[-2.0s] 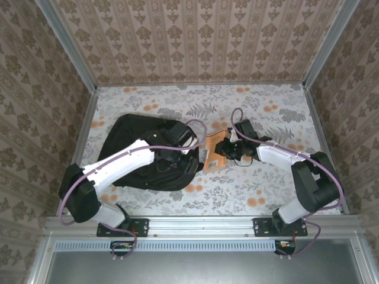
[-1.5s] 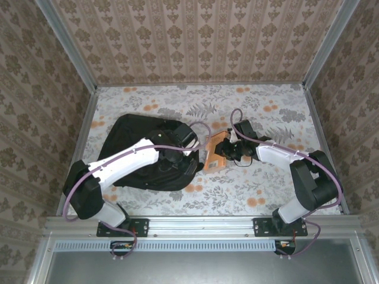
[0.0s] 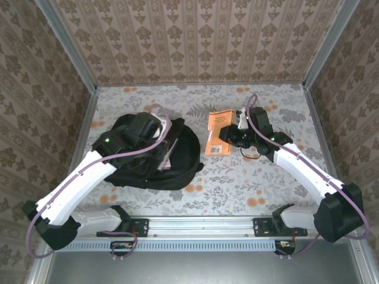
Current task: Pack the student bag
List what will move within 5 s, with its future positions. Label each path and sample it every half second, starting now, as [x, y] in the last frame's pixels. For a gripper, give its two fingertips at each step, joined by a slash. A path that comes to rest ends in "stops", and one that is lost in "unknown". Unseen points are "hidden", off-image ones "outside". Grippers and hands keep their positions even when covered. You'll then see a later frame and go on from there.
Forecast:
black backpack: [149, 153] [149, 153] [149, 153] [149, 153] [148, 153] [147, 154] [147, 155] [147, 155] [147, 155] [152, 151] [161, 146]
orange book: [220, 133] [195, 140] [171, 148] [164, 151] [162, 153] [163, 151] hidden hidden hidden hidden hidden
robot's left gripper: [165, 146]/[165, 147] [147, 143]/[147, 143] [147, 142]/[147, 142] [148, 140]/[148, 140] [147, 139]/[147, 139] [160, 144]/[160, 144] [158, 148]/[171, 150] [123, 186]/[136, 182] [121, 192]/[134, 188] [122, 193]/[134, 188] [126, 184]/[140, 179]
robot's right gripper: [218, 135]/[221, 137] [187, 142]/[189, 144] [169, 147]/[172, 150] [153, 147]/[155, 149] [150, 144]/[163, 154] [177, 126]/[191, 134] [187, 118]/[201, 122] [168, 132]/[180, 130] [169, 127]/[181, 121] [177, 126]/[178, 126] [210, 130]/[216, 129]

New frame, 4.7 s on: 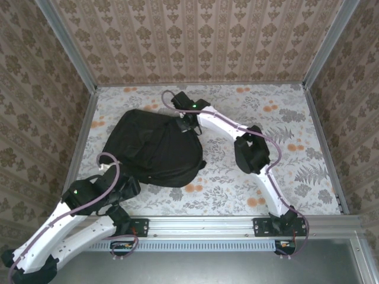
black backpack: [154, 149] [166, 145] [179, 140] [179, 140] [180, 140] [180, 140] [180, 140] [181, 139] [179, 138] [176, 133] [174, 132]
robot's left gripper: [123, 191]/[136, 186] [131, 177]/[143, 170] [140, 167]/[150, 159] [142, 161]/[150, 154] [141, 160]/[150, 153] [141, 160]/[150, 153] [141, 157]/[151, 151] [140, 153]/[150, 148] [139, 153]/[150, 148] [137, 152]/[149, 147] [156, 142]/[174, 145]
robot's right gripper: [187, 125]/[187, 125] [209, 128]/[219, 127] [184, 153]/[191, 150] [180, 167]/[193, 161] [184, 174]/[196, 166] [194, 160]/[199, 155] [201, 139]/[210, 137] [185, 131]/[193, 137] [184, 128]/[186, 130] [179, 116]/[179, 116] [175, 112]/[176, 112]

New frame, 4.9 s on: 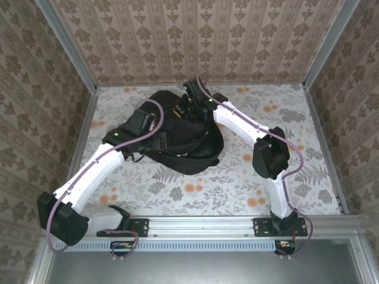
black backpack: [175, 133] [174, 132] [173, 131] [172, 131] [172, 131] [175, 134] [180, 140] [183, 143] stops
orange book: hidden hidden hidden hidden hidden [189, 138] [192, 144] [193, 148] stops
white notebook: [185, 144] hidden hidden hidden hidden [189, 144] [190, 150] [191, 154] stops
robot's left gripper: [148, 142]/[164, 141] [176, 134]/[195, 147] [186, 134]/[192, 138] [183, 129]/[198, 138] [191, 137]/[204, 146] [191, 135]/[191, 136] [177, 126]/[177, 126] [181, 128]/[182, 128] stops
robot's right gripper: [176, 112]/[176, 112] [174, 112]/[174, 112] [173, 112]/[174, 113] [173, 112]/[174, 112] [173, 112]/[173, 112] [172, 103]/[181, 113] [206, 109]/[213, 114] [218, 122]/[226, 119] [186, 166]/[190, 159] [178, 169]/[182, 160] [179, 161]/[183, 152]

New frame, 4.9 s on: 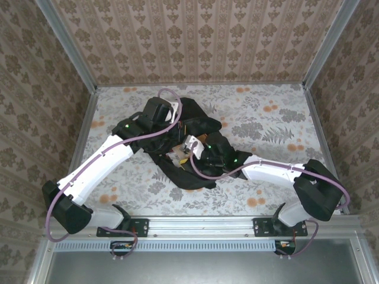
robot's left gripper: [183, 130]/[183, 130] [182, 129]/[183, 129] [183, 129]/[183, 129] [182, 129]/[182, 129] [182, 128]/[183, 128] [175, 127]/[187, 128] [129, 146]/[138, 138] [146, 146]/[152, 138] [147, 146]/[150, 142] [146, 144]/[146, 144] [141, 144]/[141, 143]
robot's right gripper: [180, 162]/[184, 153] [178, 166]/[181, 157] [170, 165]/[174, 156] [167, 164]/[170, 157] [165, 162]/[167, 158] [166, 161]/[166, 161] [170, 163]/[170, 162] [169, 166]/[170, 166] [170, 166]/[170, 166] [172, 169]/[172, 168] [181, 173]/[181, 173]

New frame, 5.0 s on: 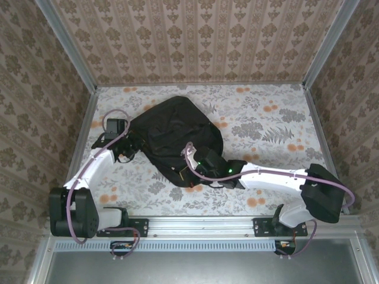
black backpack: [178, 140] [182, 135] [189, 137] [197, 141] [197, 141] [197, 141] [196, 141] [194, 141] stops
robot's left gripper: [141, 143]/[141, 143] [139, 141]/[139, 141] [154, 121]/[162, 116] [153, 144]/[160, 138] [157, 154]/[162, 150] [160, 149]/[165, 146] [162, 148]/[162, 148] [155, 148]/[155, 148] [151, 150]/[157, 146] [151, 167]/[160, 162] [164, 168]/[167, 166]
robot's right gripper: [181, 174]/[181, 173] [195, 175]/[196, 175] [176, 174]/[177, 174] [171, 173]/[172, 173] [171, 173]/[171, 173] [170, 174]/[170, 174] [171, 175]/[171, 175] [182, 178]/[182, 178] [184, 180]/[184, 180] [171, 182]/[171, 182] [171, 183]/[171, 183]

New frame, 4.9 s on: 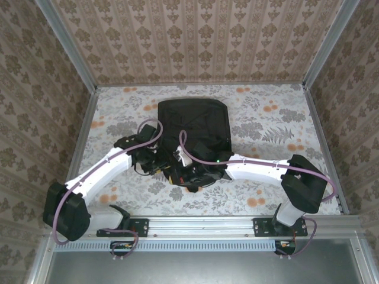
robot's left gripper: [161, 170]/[168, 166] [164, 167]/[164, 167] [158, 167]/[158, 167] [153, 167]/[153, 167] [148, 166]/[148, 166] [146, 159]/[146, 159] [141, 142]/[151, 139] [150, 171]/[160, 164] [156, 171]/[162, 166] [157, 169]/[157, 169] [154, 169]/[154, 169]
robot's right gripper: [171, 183]/[171, 183] [174, 182]/[174, 182] [183, 179]/[183, 179] [188, 178]/[188, 178] [201, 176]/[202, 176] [211, 174]/[211, 174] [192, 178]/[192, 178] [181, 174]/[181, 174] [180, 173]/[180, 173] [186, 172]/[186, 172] [199, 173]/[200, 173]

